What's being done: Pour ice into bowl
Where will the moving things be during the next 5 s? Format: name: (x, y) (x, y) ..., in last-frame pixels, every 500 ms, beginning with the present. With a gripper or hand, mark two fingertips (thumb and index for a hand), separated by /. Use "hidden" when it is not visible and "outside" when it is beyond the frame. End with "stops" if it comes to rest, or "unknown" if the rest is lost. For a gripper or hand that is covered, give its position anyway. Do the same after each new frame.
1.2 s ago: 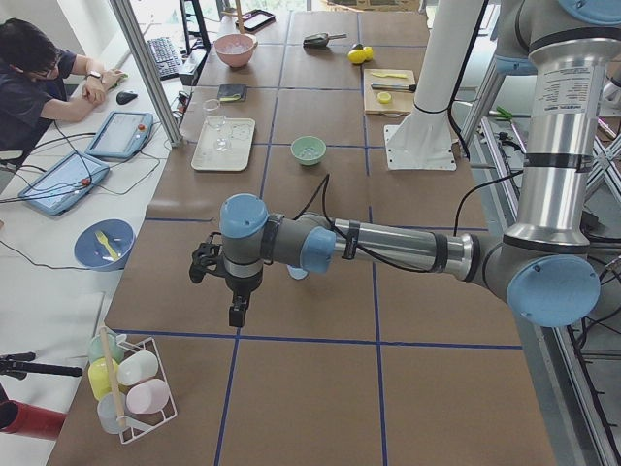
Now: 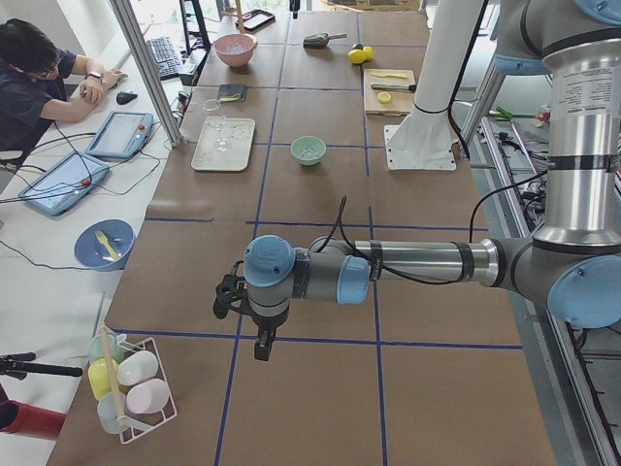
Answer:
green bowl: (309, 150) (309, 150) (309, 150) (309, 150) (309, 150) (307, 146) (304, 132) (302, 116) (307, 89) (311, 63) (312, 58)
hand on the left: (89, 97)/(96, 101) (86, 96)/(93, 100) (84, 95)/(90, 100) (82, 94)/(88, 99) (82, 94)/(88, 98) (81, 95)/(88, 99) (80, 96)/(87, 100) (78, 97)/(85, 102) (75, 96)/(80, 101) (72, 95)/(74, 101) (72, 94)/(75, 99)
robot's right gripper: (297, 19)/(293, 12) (297, 50)/(296, 43) (309, 95)/(310, 85) (312, 129)/(315, 117) (310, 141)/(313, 129) (311, 140)/(311, 137) (309, 137)/(309, 136) (304, 104)/(304, 104) (304, 66)/(304, 66) (311, 45)/(311, 45) (308, 53)/(308, 52)

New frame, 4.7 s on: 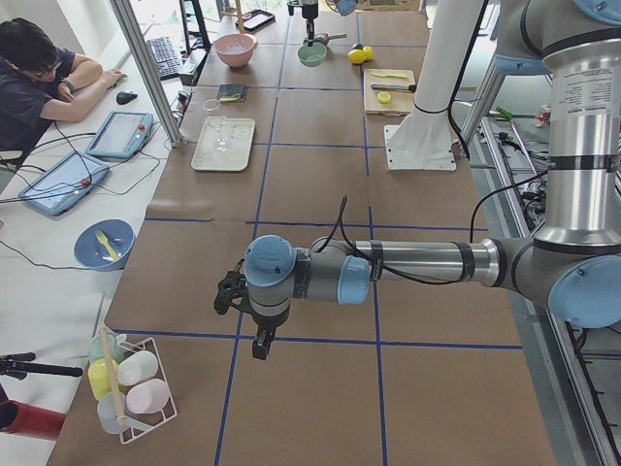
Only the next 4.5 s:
green bowl: (312, 54) (312, 59) (312, 64) stops
hand on the left: (71, 94)/(72, 101) (73, 95)/(76, 97) (74, 95)/(80, 94) stops
robot's right gripper: (311, 47)/(311, 46) (308, 55)/(308, 54) (311, 60)/(311, 60) (310, 62)/(310, 59) (307, 52)/(305, 45) (307, 28)/(304, 19) (312, 9)/(310, 0) (320, 10)/(320, 1) stops

